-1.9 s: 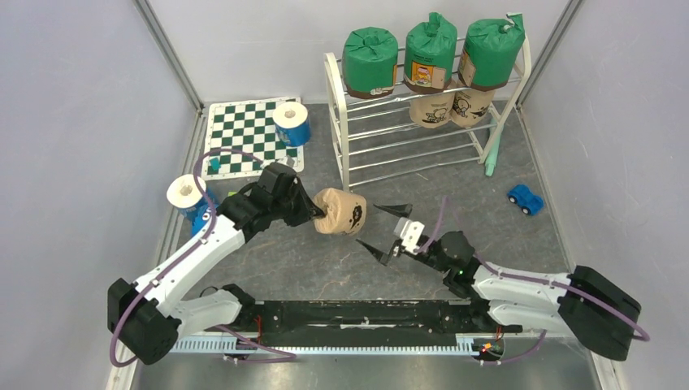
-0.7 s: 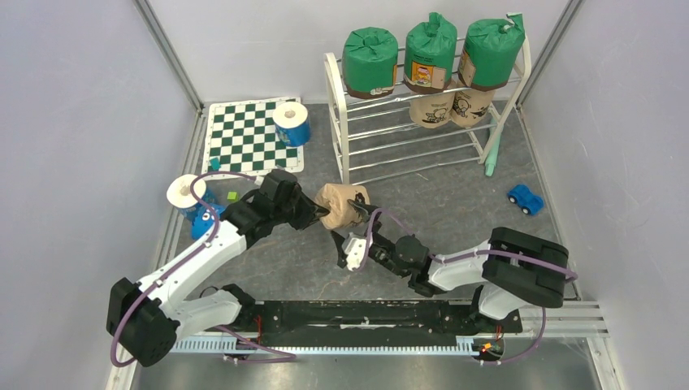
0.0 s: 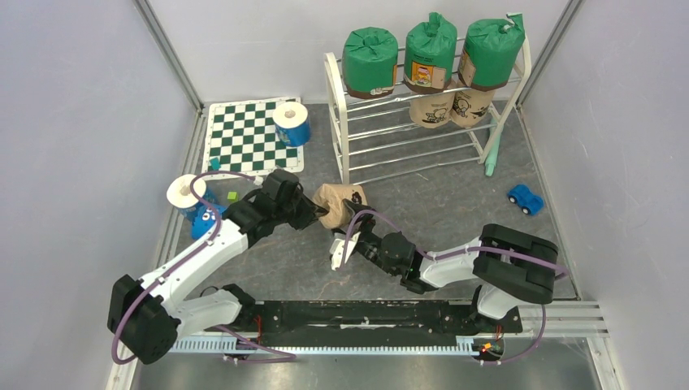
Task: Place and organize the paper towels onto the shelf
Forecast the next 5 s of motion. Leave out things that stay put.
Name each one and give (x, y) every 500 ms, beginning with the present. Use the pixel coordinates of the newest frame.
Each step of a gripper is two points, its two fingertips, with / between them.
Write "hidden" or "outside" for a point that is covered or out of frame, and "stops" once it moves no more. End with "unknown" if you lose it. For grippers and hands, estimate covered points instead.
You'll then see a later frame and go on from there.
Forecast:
brown paper-wrapped roll: (339, 206) (343, 209) (355, 205) (380, 174) (388, 140) (389, 126) (387, 124) (385, 123) (384, 124) (391, 141) (379, 176)
robot's left gripper: (324, 213)/(325, 213) (314, 217)/(330, 202) (246, 183)/(275, 172) (225, 191)/(260, 186) (219, 190)/(255, 184) (219, 190)/(254, 184) (218, 190)/(254, 184) (219, 190)/(254, 184) (223, 189)/(258, 184) (240, 187)/(275, 187) (295, 164)/(323, 171)
robot's right gripper: (331, 224)/(341, 201) (336, 226)/(345, 206) (353, 221)/(366, 200) (377, 188)/(395, 171) (382, 146)/(404, 134) (382, 125)/(404, 116) (380, 121)/(401, 111) (375, 121)/(396, 110) (378, 123)/(399, 113) (387, 145)/(407, 132) (379, 190)/(391, 168)

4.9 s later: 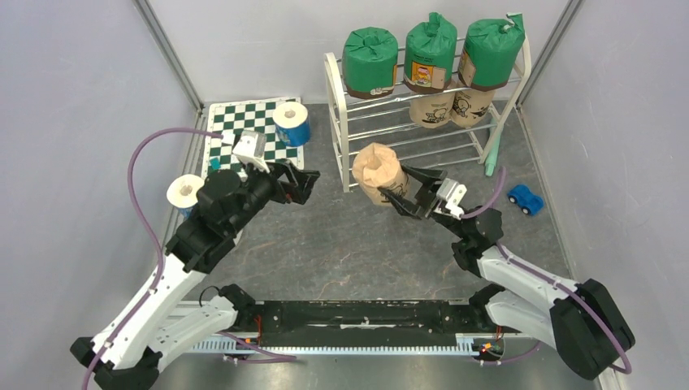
brown paper-wrapped roll: (380, 173) (369, 199) (364, 209) (362, 211) (361, 212) (355, 212) (344, 214) (340, 217) (339, 217) (343, 209) (363, 173)
robot's left gripper: (288, 165)/(318, 172) (327, 182)/(349, 190) (336, 190)/(353, 196) (337, 197)/(352, 203) (338, 202)/(348, 206) (338, 203)/(340, 204) (331, 207)/(333, 208) (328, 211)/(331, 213) (324, 210)/(333, 215) (303, 187)/(328, 200) (245, 185)/(281, 189)
robot's right gripper: (380, 185)/(394, 164) (371, 211)/(379, 187) (366, 220)/(371, 196) (364, 221)/(369, 197) (362, 223)/(366, 199) (354, 223)/(359, 190) (345, 228)/(348, 192) (342, 233)/(343, 198) (343, 233)/(344, 204) (347, 222)/(351, 195) (372, 178)/(387, 155)

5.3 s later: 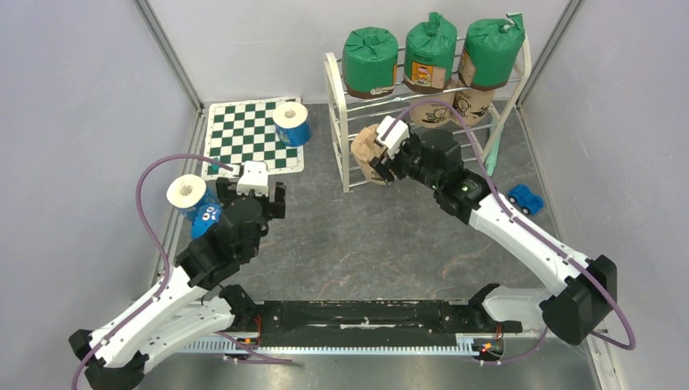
brown paper-wrapped roll: (374, 154) (380, 144) (385, 135) (385, 128) (378, 124) (374, 118) stops
robot's right gripper: (373, 161)/(390, 139) (373, 141)/(392, 123) (380, 139)/(401, 123) (379, 128)/(401, 114) (372, 124)/(393, 110) (368, 118)/(389, 105) (366, 111)/(387, 98) (365, 105)/(387, 93) (367, 114)/(389, 101) stops

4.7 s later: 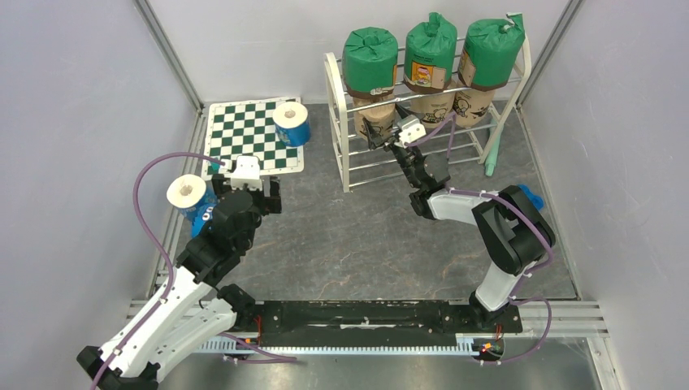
blue-wrapped white roll: (217, 227) (217, 227) (217, 227) (217, 227) (217, 227) (217, 227) (220, 227) (222, 226) (238, 220) (297, 223) (333, 229)
robot's left gripper: (237, 183)/(273, 184) (237, 183)/(273, 184) (237, 183)/(273, 184) (237, 183)/(273, 183) (237, 183)/(272, 183) (230, 190)/(264, 186) (196, 222)/(223, 202) (192, 231)/(210, 206) (214, 223)/(230, 199) (273, 219)/(296, 206) (310, 219)/(329, 217)
robot's right gripper: (365, 117)/(393, 102) (366, 119)/(396, 103) (373, 127)/(404, 112) (385, 172)/(413, 150) (407, 205)/(434, 192) (413, 212)/(442, 203) (404, 216)/(431, 203) (407, 213)/(434, 200) (407, 213)/(434, 200) (399, 217)/(424, 203) (379, 224)/(398, 208)

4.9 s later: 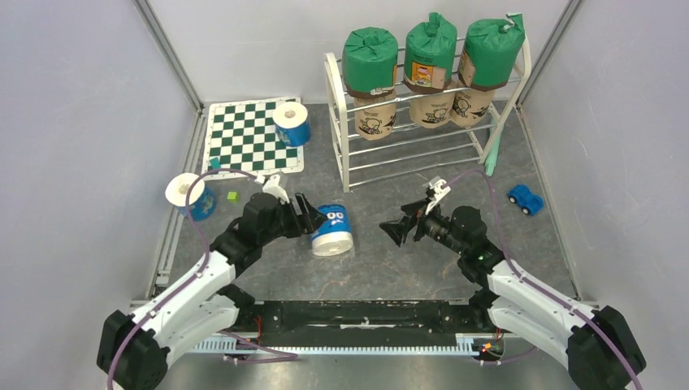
blue-wrapped white roll: (332, 229) (349, 225) (351, 224) (352, 229) (352, 235) (353, 240) (353, 242) (353, 242) (351, 239) (348, 232) (348, 229)
robot's left gripper: (307, 220)/(326, 217) (301, 214)/(327, 210) (314, 222)/(338, 215) (310, 228)/(334, 221) (285, 217)/(309, 206) (310, 227)/(330, 218) (308, 222)/(327, 213) (304, 221)/(324, 212) (313, 220)/(332, 213) stops
robot's right gripper: (380, 224)/(399, 208) (372, 224)/(390, 209) (353, 207)/(373, 198) (339, 219)/(360, 213) (347, 232)/(360, 223) (349, 239)/(359, 226) (351, 224)/(370, 207) (358, 245)/(380, 230) (361, 253)/(381, 243) (352, 232)/(373, 216) (361, 239)/(379, 227)

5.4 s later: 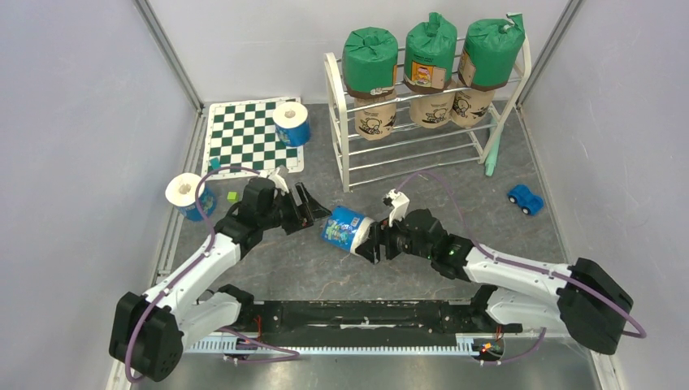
blue-wrapped white roll: (349, 229) (348, 228) (348, 227) (355, 229) (367, 232) (375, 232) (378, 231) (380, 231) (376, 233) (370, 236) (365, 242)
robot's left gripper: (313, 222)/(330, 213) (313, 222)/(330, 212) (313, 222)/(330, 212) (312, 220)/(327, 210) (314, 221)/(329, 210) (325, 224)/(340, 213) (335, 228)/(352, 218) (339, 229)/(356, 219) (335, 229)/(352, 220) (331, 232)/(349, 223) (327, 232)/(345, 223)
robot's right gripper: (356, 249)/(372, 240) (355, 246)/(368, 240) (352, 241)/(362, 235) (359, 231)/(359, 231) (363, 235)/(366, 232) (367, 250)/(378, 237) (390, 271)/(409, 250) (387, 238)/(412, 219) (370, 221)/(397, 211) (359, 228)/(382, 220) (357, 234)/(375, 226)

